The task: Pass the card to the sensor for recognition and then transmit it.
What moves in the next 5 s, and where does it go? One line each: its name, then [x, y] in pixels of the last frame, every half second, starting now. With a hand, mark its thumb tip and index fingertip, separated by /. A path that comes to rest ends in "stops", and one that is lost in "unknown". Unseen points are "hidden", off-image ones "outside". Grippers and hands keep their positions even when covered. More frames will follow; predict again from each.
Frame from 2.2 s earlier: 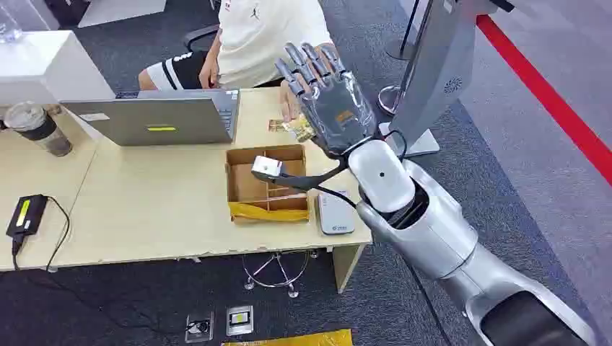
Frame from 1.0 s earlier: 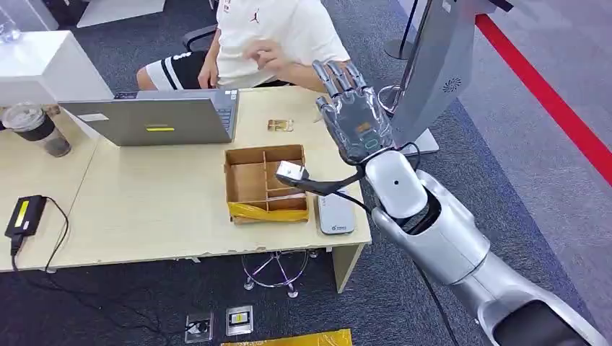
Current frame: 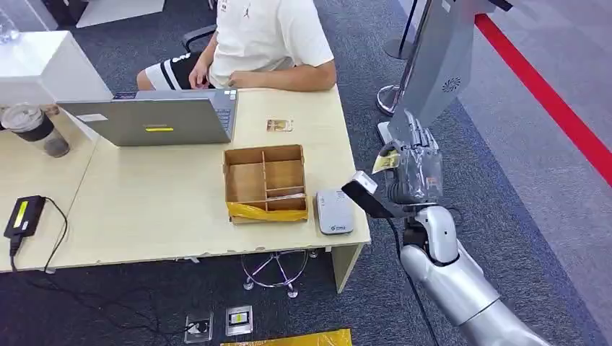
yellow printed card: [386, 162] [354, 182] [339, 196] [348, 202] [350, 207] [348, 211] [367, 181] [381, 108] [371, 55] hidden hidden
robot hand: [384, 157]/[388, 151] [350, 177]/[355, 171] [335, 192]/[340, 187] [342, 199]/[348, 194] [345, 205]/[350, 199] [344, 207]/[349, 201] [361, 178]/[367, 172] [376, 105]/[382, 96] [329, 71]/[330, 60] [229, 117]/[223, 108] [244, 122]/[239, 113]
human hand on the right: [233, 75]/[226, 84] [236, 73]/[228, 83] [237, 72]/[231, 81] [239, 71]/[231, 80] [238, 71]/[230, 80] [237, 69]/[230, 79] [251, 52]/[243, 67] [303, 57]/[285, 75] [313, 73]/[292, 85] [252, 75]/[247, 93] [256, 79]/[252, 97]

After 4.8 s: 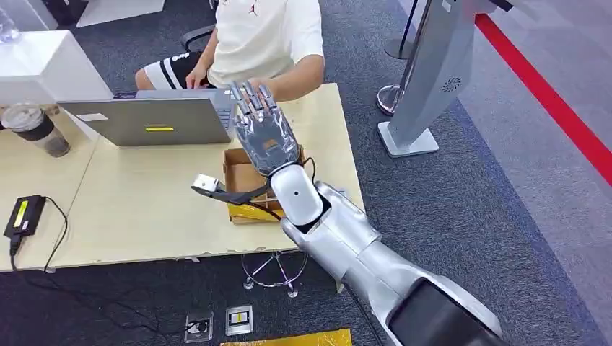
robot hand: [239, 124]/[234, 116] [251, 119]/[246, 108] [232, 172]/[205, 115] [238, 192]/[210, 137] [244, 212]/[215, 159] [249, 228]/[220, 178] [248, 230]/[222, 181] [244, 232]/[221, 184] [248, 231]/[229, 184] [258, 224]/[245, 179] [268, 216]/[261, 175]
human hand on the right: [250, 81]/[249, 98] [265, 76]/[256, 94] [234, 57]/[224, 66] [234, 64]/[224, 73] [233, 70]/[225, 80] stops

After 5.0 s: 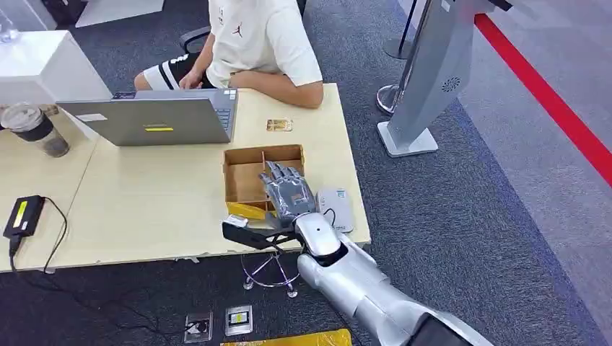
pale printed card: hidden [286, 197] [286, 197] [286, 197] [285, 195] [279, 168] [269, 127] [265, 117] hidden [280, 96] hidden
robot hand: [268, 216]/[261, 175] [281, 209]/[277, 178] [283, 204]/[281, 185] [280, 201]/[278, 189] [280, 198]/[279, 190] [278, 172]/[279, 164] [272, 129]/[274, 118] [269, 105]/[265, 92] [282, 105]/[276, 85] [313, 118]/[299, 76] [408, 192]/[410, 162]
human hand on the right: [235, 74]/[229, 83] [235, 74]/[229, 83] [235, 74]/[229, 83] [235, 74]/[229, 83] [235, 74]/[229, 83] [232, 65]/[224, 78] [231, 71]/[226, 88] [243, 119]/[252, 131] [269, 105]/[269, 120] [271, 84]/[264, 84] [244, 54]/[230, 58]
human hand on the left: [193, 82]/[185, 89] [193, 82]/[185, 89] [193, 82]/[185, 89] [193, 82]/[185, 89] [193, 82]/[185, 89] [193, 82]/[185, 89] [194, 82]/[186, 89] [197, 82]/[189, 89] [196, 82]/[188, 89] [198, 77]/[191, 85] [206, 53]/[204, 67]

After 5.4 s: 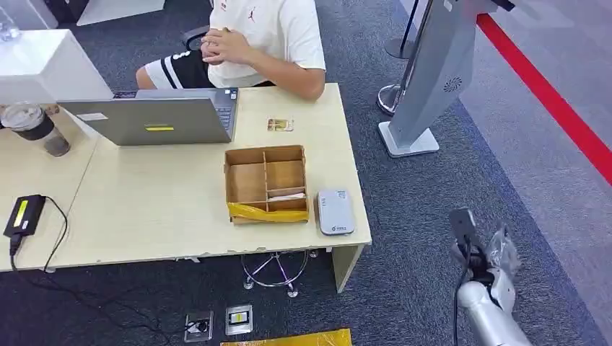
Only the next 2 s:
human hand on the right: [222, 30]/[204, 37] [245, 96]/[235, 107] [269, 163]/[267, 177] [277, 191]/[276, 207] [274, 193]/[273, 210]
human hand on the left: [212, 33]/[214, 52] [212, 50]/[212, 64] [211, 66]/[209, 76] [211, 72]/[208, 81] [211, 72]/[208, 80]

